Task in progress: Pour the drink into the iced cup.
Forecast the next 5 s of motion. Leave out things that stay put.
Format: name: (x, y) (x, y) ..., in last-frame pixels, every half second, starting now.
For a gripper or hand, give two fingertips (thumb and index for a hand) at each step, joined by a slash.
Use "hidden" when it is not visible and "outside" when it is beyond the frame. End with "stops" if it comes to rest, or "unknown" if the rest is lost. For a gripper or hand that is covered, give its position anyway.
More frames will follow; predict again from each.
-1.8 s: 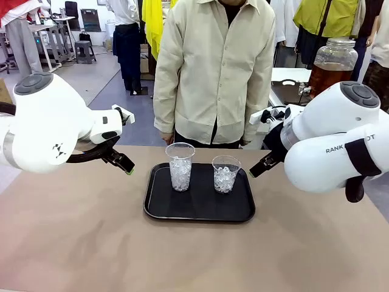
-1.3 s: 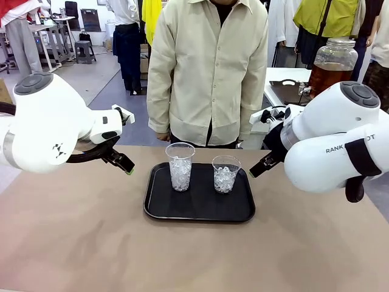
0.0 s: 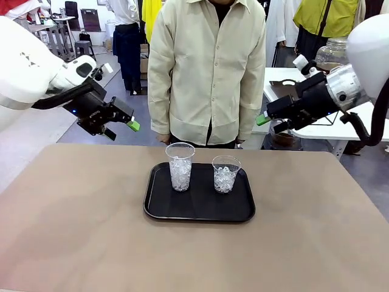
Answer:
hand on the left: (169, 143)/(165, 144) (168, 142)/(165, 142) (168, 142)/(164, 143) (167, 144)/(163, 144) (167, 144)/(163, 145) (167, 144)/(163, 145) (165, 144)/(161, 145) (167, 145)/(163, 146) (168, 144)/(165, 145) (172, 142)/(168, 143) (177, 138)/(173, 139)
hand on the right: (236, 143)/(239, 144) (236, 143)/(239, 144) (236, 144)/(239, 146) (238, 146)/(241, 147) (238, 147)/(241, 148) (238, 147)/(241, 148) (236, 147)/(239, 148) (238, 145)/(241, 147) (246, 139)/(250, 143) (239, 118)/(240, 129) (234, 130)/(234, 148)
robot's left gripper: (137, 129)/(116, 137) (135, 130)/(114, 141) (135, 128)/(115, 140) (127, 110)/(114, 132) (127, 110)/(121, 133) (130, 107)/(125, 131) stops
robot's right gripper: (274, 130)/(257, 121) (274, 136)/(258, 126) (274, 137)/(259, 124) (274, 129)/(268, 103) (274, 135)/(273, 107) stops

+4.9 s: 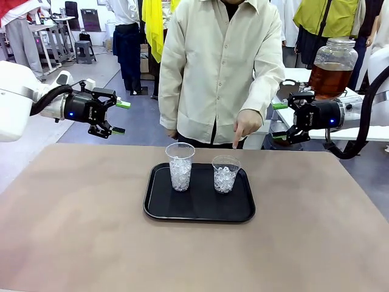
hand on the left: (177, 138)/(173, 139) (176, 140)/(172, 140) (173, 141)/(169, 141) (168, 141)/(164, 142) (166, 142)/(162, 142) stops
robot's right gripper: (273, 135)/(273, 108) (273, 135)/(273, 108) (273, 134)/(273, 108) (271, 137)/(275, 124) (271, 144)/(275, 133) (271, 143)/(276, 137) (269, 150)/(274, 160) (267, 155)/(272, 166) (264, 156)/(270, 169) (257, 162)/(263, 179) (250, 165)/(254, 181)

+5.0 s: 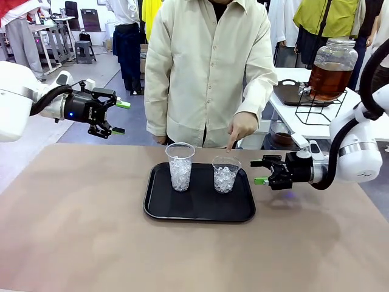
short clear plastic cup with ice: (226, 174) (226, 174) (226, 174) (226, 174) (226, 174) (225, 174) (225, 175) (227, 165) (231, 141) (231, 128) (231, 128)
hand on the right: (229, 133)/(228, 152) (235, 127)/(237, 138) (241, 120)/(245, 124) (241, 135)/(245, 136) (238, 148)/(242, 150) (236, 148)/(240, 150) (236, 148)/(239, 150) (236, 148)/(240, 150) (237, 148)/(241, 150) (240, 147)/(244, 149) (240, 145)/(246, 147)
robot's right gripper: (250, 165)/(254, 181) (242, 164)/(245, 179) (234, 167)/(237, 182) (231, 169)/(234, 183) (223, 170)/(226, 185) (218, 170)/(221, 184) (215, 173)/(218, 185) (217, 167)/(220, 178) (221, 133)/(224, 144) (221, 121)/(224, 133) (221, 122)/(224, 133)

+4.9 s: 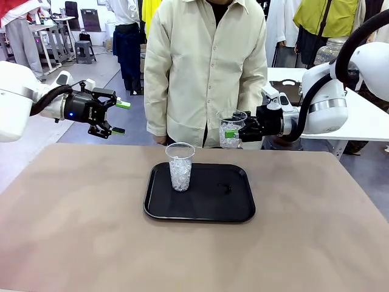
short clear plastic cup with ice: (231, 128) (231, 128) (230, 128) (230, 128) (230, 128) (231, 128) (229, 128) (226, 129) (225, 131) (224, 132) (235, 120)
hand on the left: (165, 143)/(161, 144) (168, 142)/(164, 143) (171, 141)/(167, 141) (176, 138)/(173, 139) (176, 139)/(173, 140) (172, 141)/(169, 142) (168, 143)/(164, 144) (164, 145)/(160, 146) (160, 146)/(156, 148) (160, 146)/(156, 148) (196, 132)/(194, 136)
hand on the right: (243, 148)/(246, 150) (231, 133)/(243, 135) (219, 118)/(240, 120) (218, 116)/(238, 117) (219, 116)/(237, 116) (219, 117)/(237, 116) (218, 116)/(235, 116) (215, 117)/(233, 118) (214, 119)/(233, 122) (214, 121)/(234, 127) (225, 110)/(245, 115)
robot's right gripper: (221, 122)/(224, 133) (221, 122)/(224, 133) (221, 122)/(224, 133) (221, 122)/(224, 133) (221, 122)/(224, 133) (221, 122)/(224, 134) (226, 121)/(231, 134) (244, 127)/(250, 139) (262, 147)/(269, 161) (265, 150)/(272, 165) (265, 150)/(272, 165)

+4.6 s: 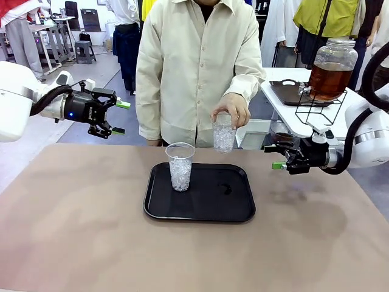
short clear plastic cup with ice: (224, 133) (238, 117) (251, 102) (271, 92) (281, 98) (292, 104) (295, 106) stops
hand on the left: (160, 146)/(156, 148) (205, 128)/(203, 133) (250, 110)/(250, 117) (280, 89)/(280, 94) (295, 88)/(296, 88) (304, 83)/(306, 77) (306, 84)/(309, 81) (309, 84)/(311, 81) stops
hand on the right: (214, 121)/(234, 128) (228, 107)/(248, 112) (241, 92)/(261, 96) (262, 87)/(283, 82) (274, 93)/(289, 90) (284, 101)/(296, 94) (289, 104)/(298, 97) stops

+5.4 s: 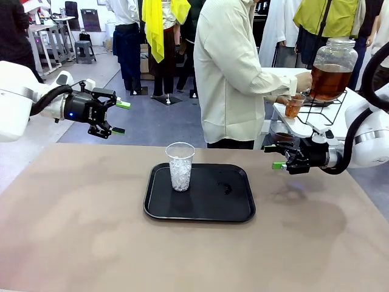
short clear plastic cup with ice: (294, 106) (294, 106) (291, 105) (274, 88) (285, 84) (293, 82) stops
hand on the left: (309, 84)/(312, 81) (303, 87)/(307, 84) (303, 89)/(306, 83) (283, 109)/(282, 115) (263, 131)/(261, 136) (246, 149)/(243, 152) (241, 150)/(237, 153) (236, 151)/(231, 155) (226, 151)/(221, 155) (205, 149)/(200, 153) (179, 146)/(175, 151)
hand on the right: (288, 103)/(298, 97) (287, 103)/(297, 97) (283, 102)/(294, 96) (270, 85)/(281, 82) (282, 82)/(291, 79) (289, 81)/(296, 80) (277, 90)/(282, 91) (264, 100)/(268, 102) (255, 108)/(258, 111) (245, 118)/(249, 120) (234, 132)/(237, 133)

